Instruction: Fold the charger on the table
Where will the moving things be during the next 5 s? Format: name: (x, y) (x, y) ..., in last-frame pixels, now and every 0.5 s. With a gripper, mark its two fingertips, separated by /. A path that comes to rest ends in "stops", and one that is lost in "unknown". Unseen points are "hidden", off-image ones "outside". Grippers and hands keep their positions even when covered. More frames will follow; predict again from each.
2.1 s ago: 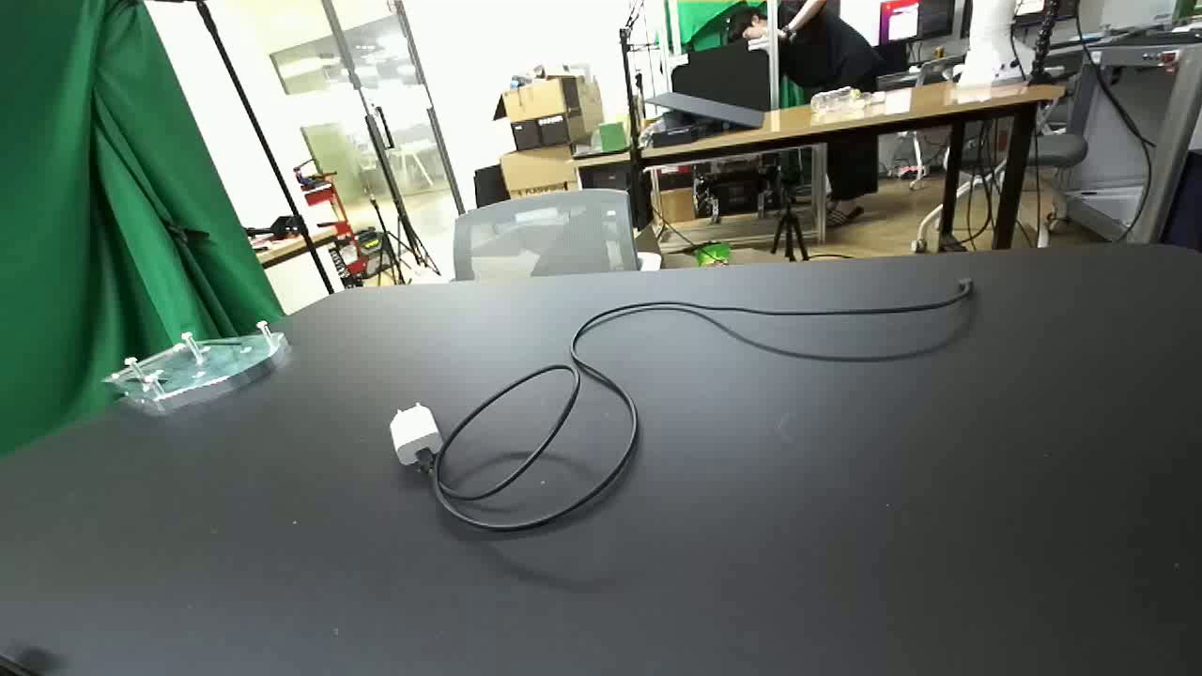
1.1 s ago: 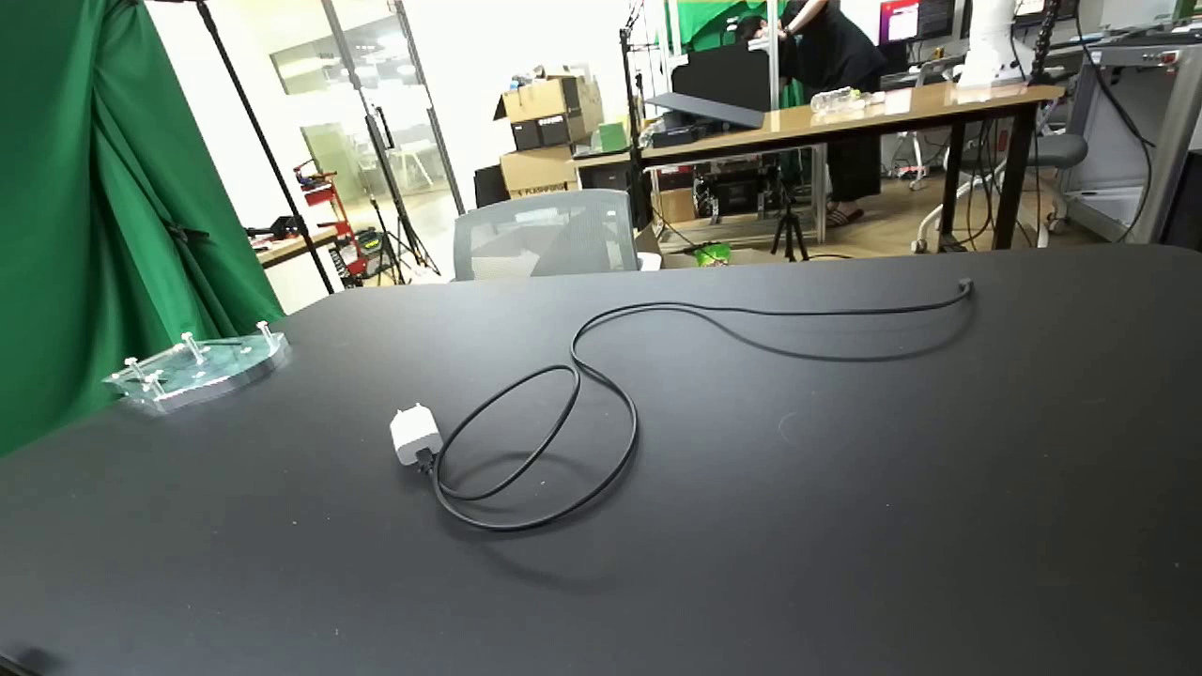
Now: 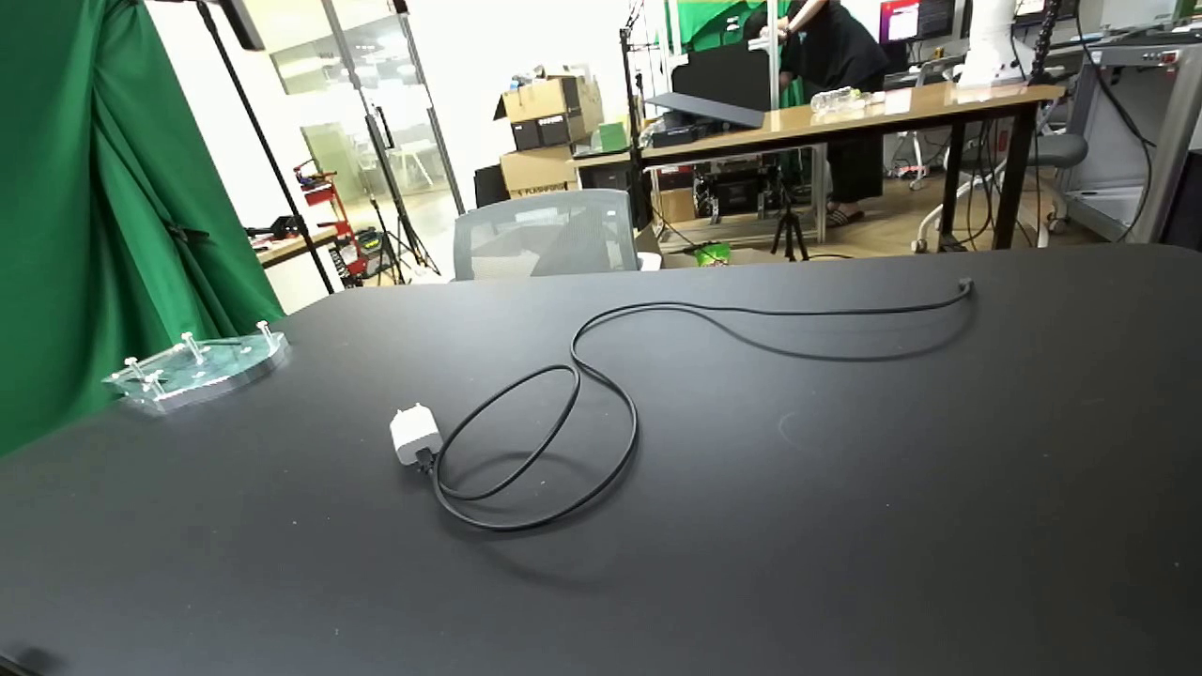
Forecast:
gripper: (401, 13)/(265, 46) (565, 56)/(427, 79) (647, 84)/(498, 94) (839, 69)/(676, 89) (938, 81)/(784, 96) (957, 56)/(860, 108) (806, 176)/(743, 198) (831, 255)/(784, 261) (891, 266)/(854, 279) (894, 256)/(857, 273) (866, 296)/(832, 313)

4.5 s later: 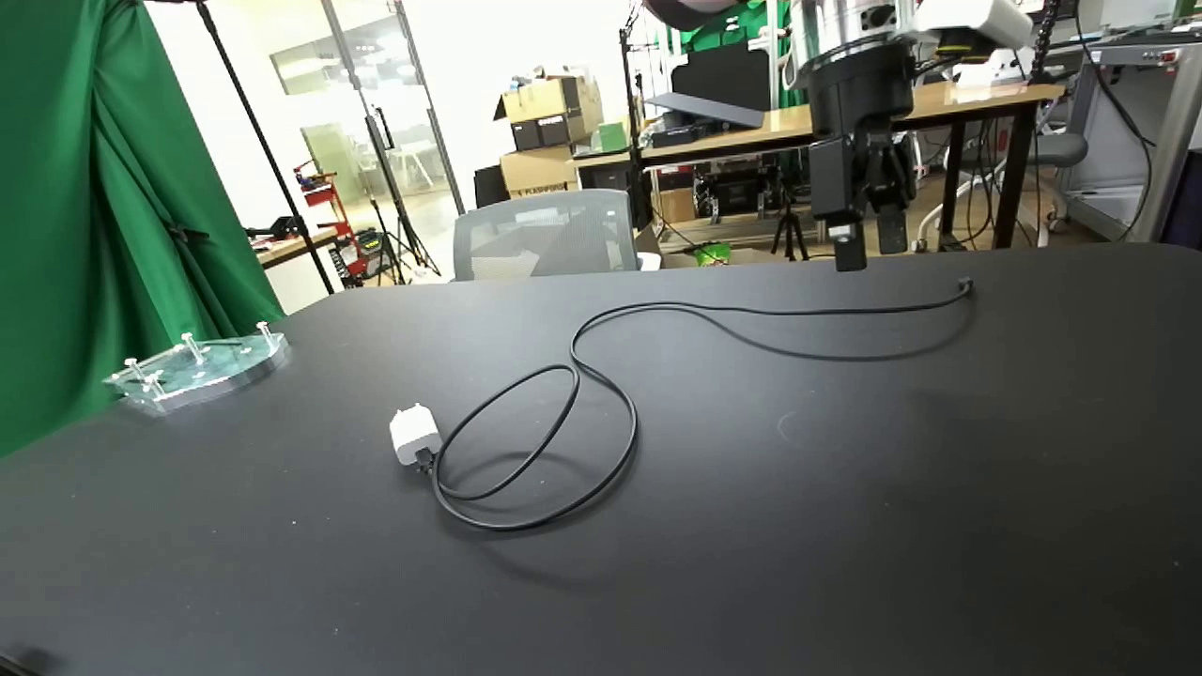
white charger with black cable: (569, 402) (569, 402) (569, 402) (569, 402) (569, 402) (569, 401) (569, 395) (562, 389) (534, 387) (522, 393) (514, 396)
gripper: (893, 257)/(856, 274) (866, 298)/(832, 315) (874, 300)/(847, 319) (870, 301)/(845, 320) (863, 327)/(847, 341) (852, 321)/(850, 324) (787, 301)/(784, 301) (698, 254)/(693, 254) (594, 271)/(588, 270) (554, 294)/(548, 294) (552, 309)/(546, 308)

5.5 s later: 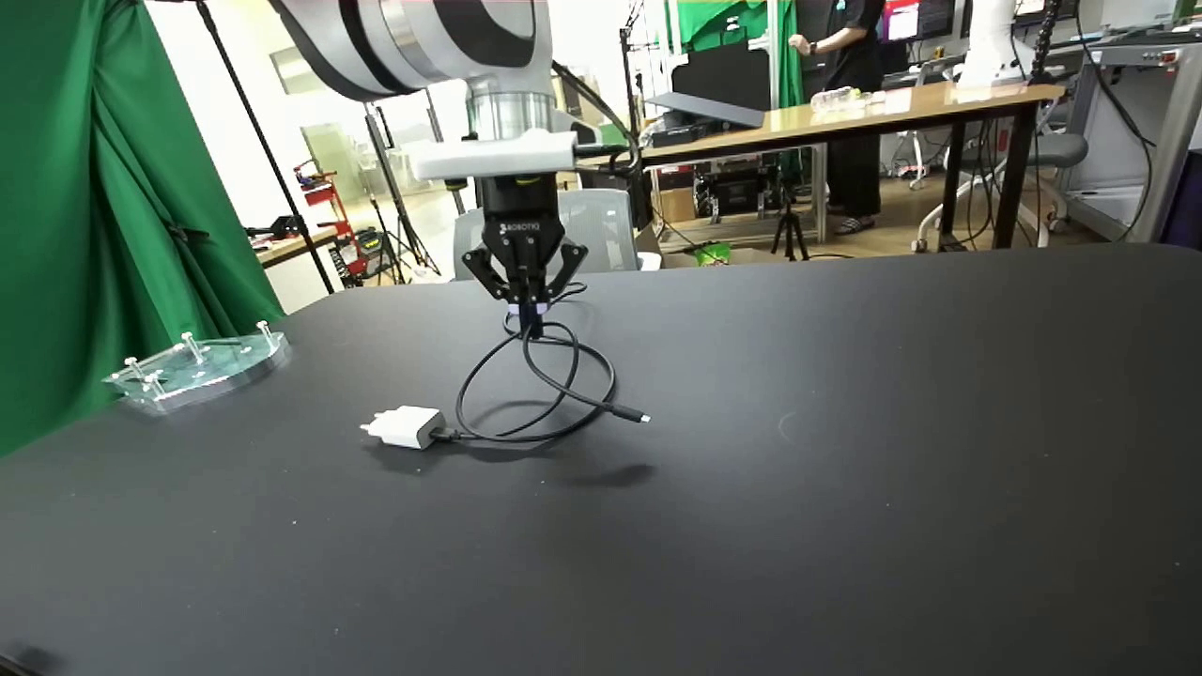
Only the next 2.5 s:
gripper: (536, 338)/(531, 338) (526, 350)/(521, 350) (526, 351)/(520, 351) (518, 351)/(513, 351) (514, 358)/(481, 360) (515, 323)/(437, 334)

